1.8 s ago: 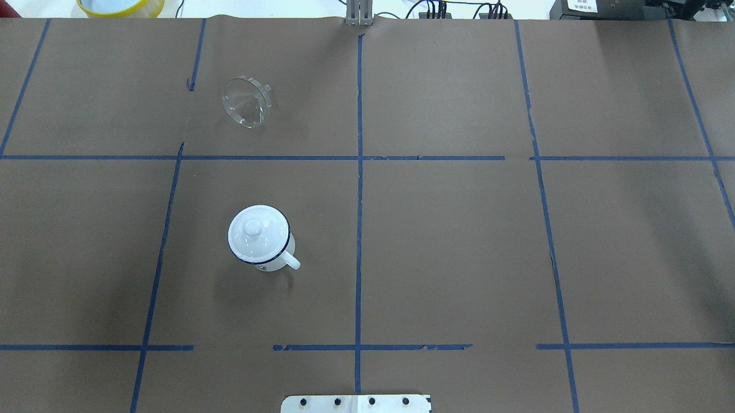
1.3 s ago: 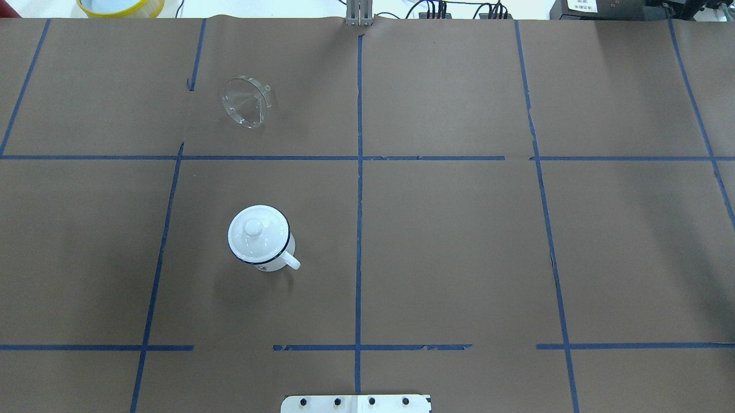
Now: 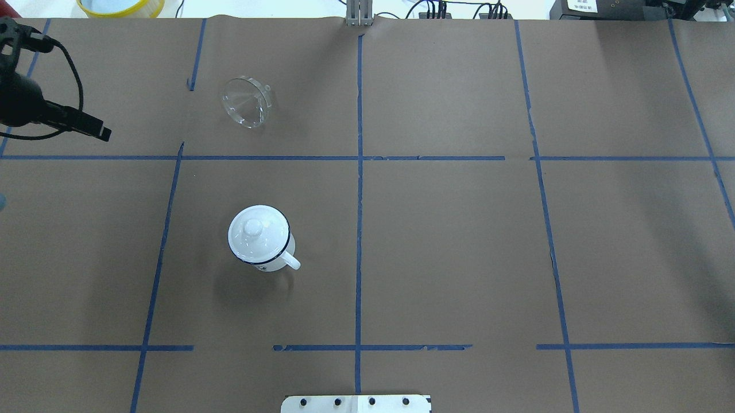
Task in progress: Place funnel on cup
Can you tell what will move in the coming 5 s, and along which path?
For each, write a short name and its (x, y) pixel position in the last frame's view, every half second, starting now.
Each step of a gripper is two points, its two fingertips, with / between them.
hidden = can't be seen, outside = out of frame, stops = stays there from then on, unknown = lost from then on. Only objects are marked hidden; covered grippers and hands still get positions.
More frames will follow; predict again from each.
white round lid with knob: (258, 233) (258, 233) (258, 233) (258, 233) (258, 233) (258, 233) (258, 233) (257, 232) (233, 213) (199, 213) (167, 240)
robot's left gripper: (68, 127)/(109, 137) (141, 148)/(186, 151) (205, 192)/(252, 188) (218, 223)/(266, 220) (226, 228)/(269, 225) (236, 226)/(275, 223) (237, 226)/(273, 223) (243, 224)/(266, 223) (234, 207)/(253, 205) (174, 199)/(195, 199) (147, 236)/(165, 238)

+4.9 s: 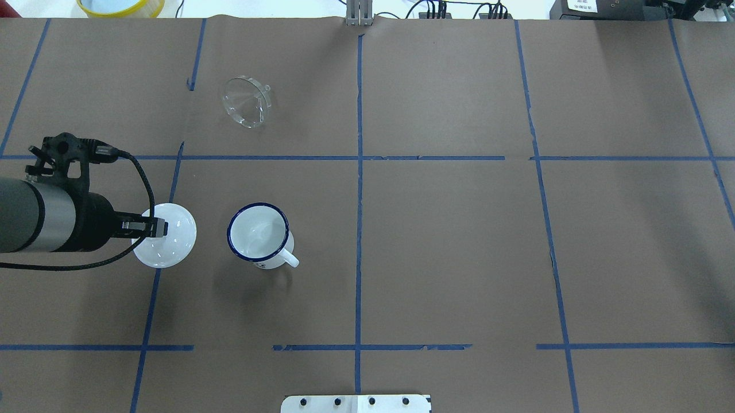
white round lid with knob: (164, 235) (173, 251) (180, 262) (185, 262) stops
robot's left gripper: (148, 226)/(166, 227) (157, 253)/(175, 254) (167, 255)/(184, 256) (172, 255)/(188, 256) (170, 251)/(197, 253) (153, 187)/(197, 179) (198, 127)/(227, 92) (234, 102)/(251, 65) (247, 94)/(260, 63) (248, 86)/(255, 67) (246, 82)/(251, 71)

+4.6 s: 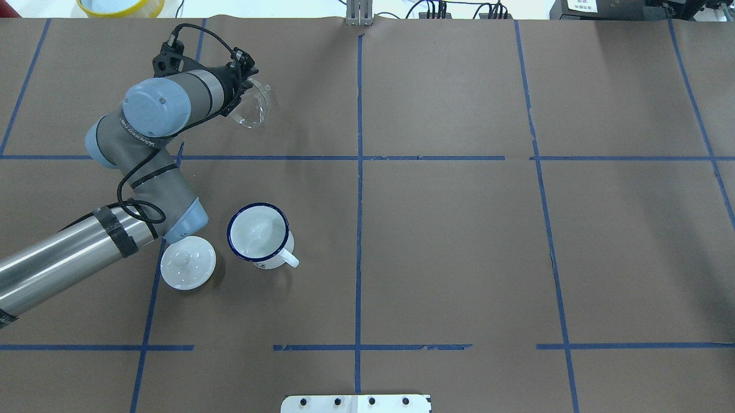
clear glass funnel: (247, 102) (247, 102) (250, 97) (263, 93) (257, 106) (230, 144) (226, 178) (241, 205) (252, 220) (257, 228) (257, 229)
robot's left gripper: (248, 84)/(254, 68) (246, 82)/(250, 71) (251, 73)/(252, 71) (268, 54)/(269, 53) (271, 75)/(272, 73) (251, 115)/(253, 114) (251, 161)/(253, 160) (270, 194)/(272, 193) (281, 212)/(283, 211) (281, 217)/(283, 217) (279, 219)/(289, 216)

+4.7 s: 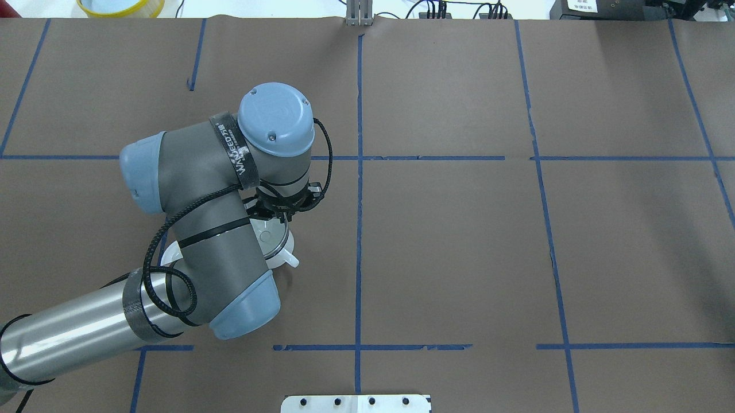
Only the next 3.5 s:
robot's left gripper: (282, 218)/(285, 217) (268, 221)/(295, 214) (203, 182)/(253, 183) (70, 140)/(113, 157) outside outside outside outside

